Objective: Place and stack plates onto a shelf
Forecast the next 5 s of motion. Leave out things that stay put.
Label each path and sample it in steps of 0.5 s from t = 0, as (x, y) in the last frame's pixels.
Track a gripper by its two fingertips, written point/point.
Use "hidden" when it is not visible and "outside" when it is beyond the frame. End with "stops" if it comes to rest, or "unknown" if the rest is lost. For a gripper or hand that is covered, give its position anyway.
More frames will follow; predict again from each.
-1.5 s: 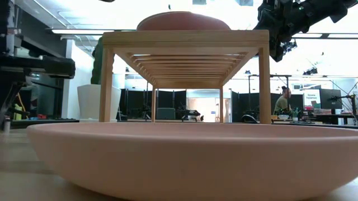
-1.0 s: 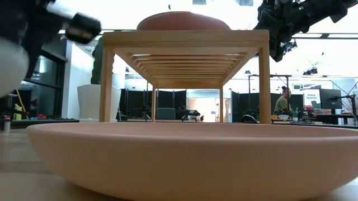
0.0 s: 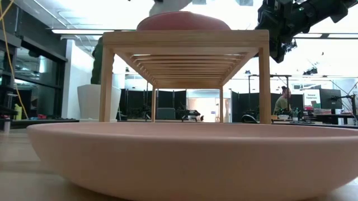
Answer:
robot's left gripper: outside (174, 43)/(174, 43) (174, 51)/(174, 51) (170, 54)/(170, 54) (168, 56)/(169, 55) (165, 54)/(169, 54) (158, 36)/(161, 34) (152, 55)/(152, 55) (160, 63)/(160, 63) (149, 34)/(149, 34) (126, 29)/(126, 29)
robot's right gripper: (243, 45)/(244, 55) (244, 51)/(246, 59) (245, 53)/(247, 61) (247, 56)/(249, 64) (246, 57)/(249, 65) (246, 57)/(249, 65) (246, 57)/(249, 65) (246, 57)/(249, 65) (246, 58)/(249, 65) (247, 56)/(250, 64) (313, 71)/(315, 88)

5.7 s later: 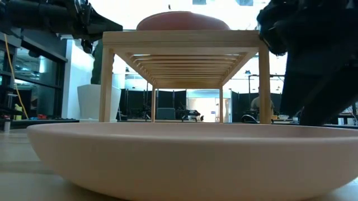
pink plate: (199, 161) (238, 110) (294, 122) hidden hidden hidden (180, 20) stops
robot's right gripper: (291, 112)/(306, 127) (303, 152)/(313, 155) outside outside outside (207, 22)/(207, 22) (204, 34)/(204, 34) (204, 34)/(204, 34) (206, 35)/(209, 39) (217, 29)/(220, 34) (223, 51)/(223, 52)

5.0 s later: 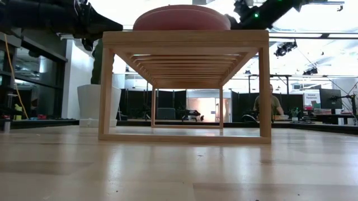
robot's left gripper: (123, 28)/(123, 28) (122, 28)/(122, 28) (122, 28)/(122, 28) (122, 28)/(122, 28) (121, 11)/(121, 11) (101, 14)/(101, 14) (91, 31)/(91, 31) (90, 37)/(90, 37) stops
robot's right gripper: (223, 51)/(223, 52) (224, 52)/(224, 52) (219, 57)/(219, 57) (219, 54)/(219, 54) (226, 39)/(226, 39) (239, 26)/(239, 26) (242, 27)/(242, 27) (259, 42)/(259, 42) (269, 51)/(269, 51) (277, 53)/(277, 53) (286, 53)/(286, 53)

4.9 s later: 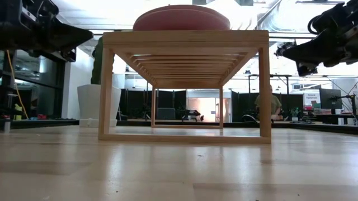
robot's left gripper: (92, 36)/(92, 36) (88, 41)/(88, 41) (89, 43)/(89, 43) stops
robot's right gripper: (285, 53)/(285, 53) (286, 53)/(286, 53) (286, 53)/(286, 53) (286, 52)/(286, 52) (282, 47)/(282, 47) stops

